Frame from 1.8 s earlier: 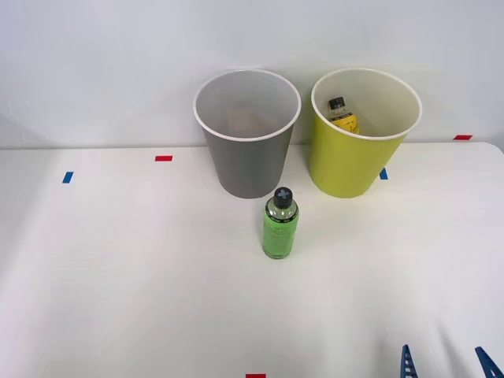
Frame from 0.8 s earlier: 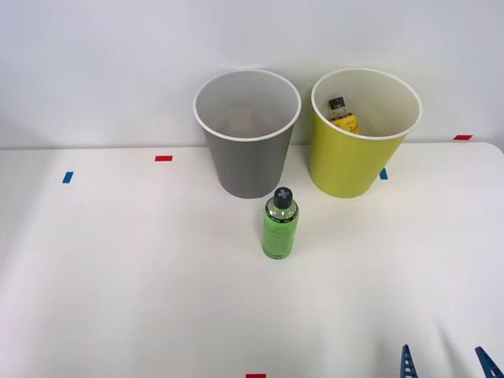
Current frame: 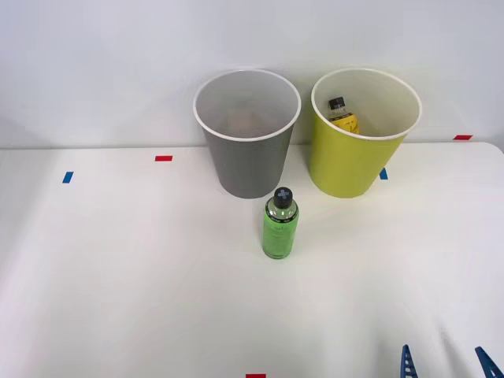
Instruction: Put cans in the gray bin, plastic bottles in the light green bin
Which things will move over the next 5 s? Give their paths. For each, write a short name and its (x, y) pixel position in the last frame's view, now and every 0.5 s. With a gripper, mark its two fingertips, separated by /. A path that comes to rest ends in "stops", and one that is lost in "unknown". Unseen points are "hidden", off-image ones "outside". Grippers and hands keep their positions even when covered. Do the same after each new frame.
green plastic bottle: (280, 225) (280, 225) (280, 225) (280, 225) (280, 225) (280, 225) (280, 225) (280, 225) (283, 228) (296, 230) (318, 221)
robot's right gripper: (409, 350)/(476, 352) (391, 355)/(454, 353) (357, 353)/(417, 332) (311, 311)/(365, 285) (287, 277)/(337, 253) (267, 245)/(315, 224) (253, 227)/(300, 207) (252, 218)/(296, 200) (269, 212)/(278, 208) (279, 211)/(286, 208) (304, 208)/(312, 204)

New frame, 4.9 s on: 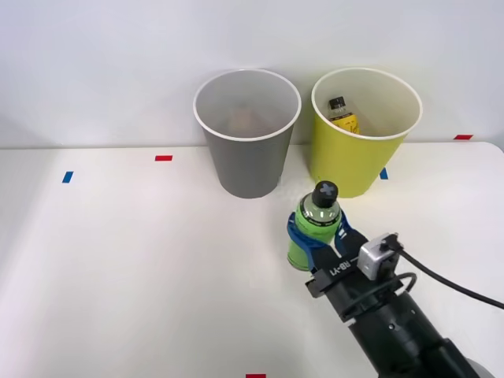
green plastic bottle: (313, 228) (349, 178) (377, 116) (390, 55) (385, 35) (387, 33) (386, 39) (377, 111) (367, 133) (352, 127) (342, 130)
robot's right gripper: (299, 209)/(307, 205) (331, 166)/(340, 161) (357, 93)/(367, 89) (384, 15)/(395, 14) outside outside (378, 2)/(405, 1) (360, 4)/(419, 2) (365, 32)/(429, 24) (385, 73)/(456, 61) (414, 151)/(489, 144)

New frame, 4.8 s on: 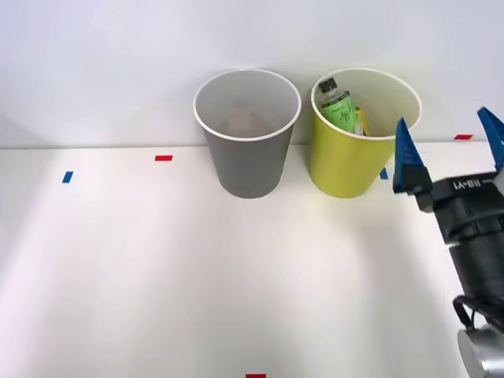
green plastic bottle: (344, 123) (339, 139) stops
robot's right gripper: (406, 122)/(480, 112) (416, 190)/(488, 188) (414, 235)/(483, 239) (401, 264)/(464, 270) (376, 288)/(437, 290) (354, 311)/(419, 305) (350, 330)/(416, 323) (361, 347)/(428, 344) stops

